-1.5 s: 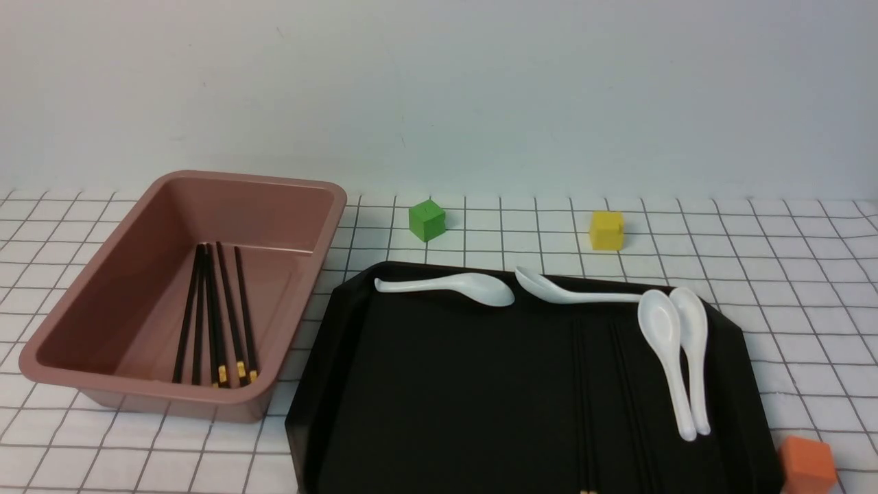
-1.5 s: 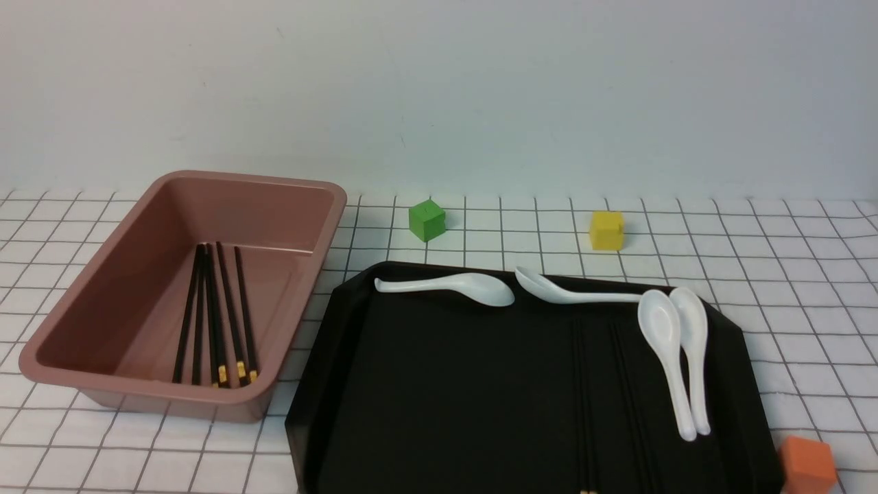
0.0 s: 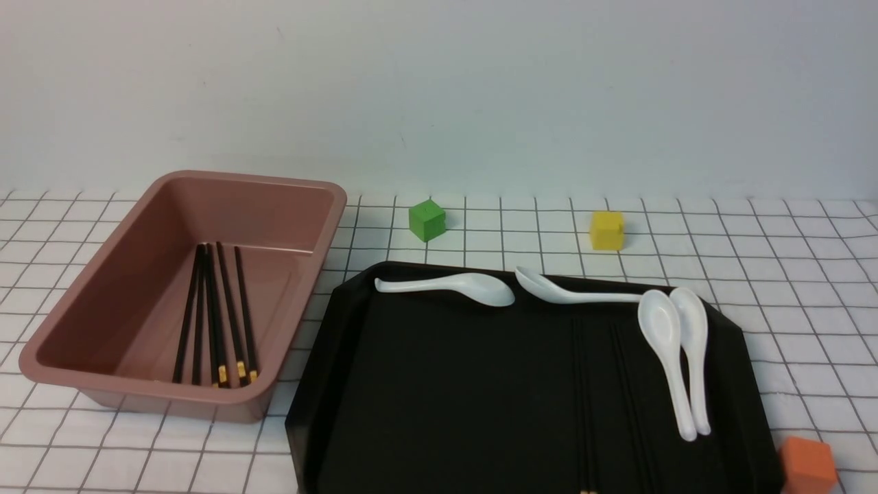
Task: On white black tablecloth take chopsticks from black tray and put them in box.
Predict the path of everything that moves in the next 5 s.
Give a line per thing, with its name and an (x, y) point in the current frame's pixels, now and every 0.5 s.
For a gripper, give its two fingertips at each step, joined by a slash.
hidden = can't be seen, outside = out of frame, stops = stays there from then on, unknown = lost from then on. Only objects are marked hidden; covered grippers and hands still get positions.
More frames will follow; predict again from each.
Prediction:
robot's right gripper: outside outside (719, 493)/outside (568, 454)/(604, 458) (576, 464)/(593, 466) (603, 470)/(604, 470) (498, 334)/(499, 334) (563, 475)/(578, 470) (558, 476)/(601, 460) (565, 482)/(601, 474) (571, 479)/(588, 476)

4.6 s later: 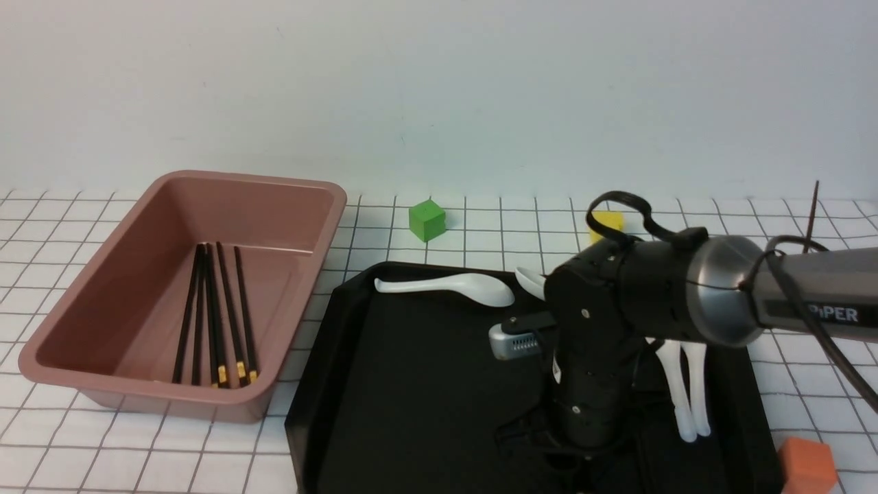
black chopstick with gold band: hidden hidden (388, 232) (219, 223) (237, 292) (243, 317) stops
black chopstick with gold band: hidden hidden (394, 232) (225, 223) (258, 291) (280, 316) stops
robot's right gripper: (567, 483)/(597, 476) (575, 479)/(591, 475) (400, 307)/(417, 306) (210, 267)/(234, 264) (308, 251)/(319, 247) (745, 142)/(746, 142) outside outside outside outside outside

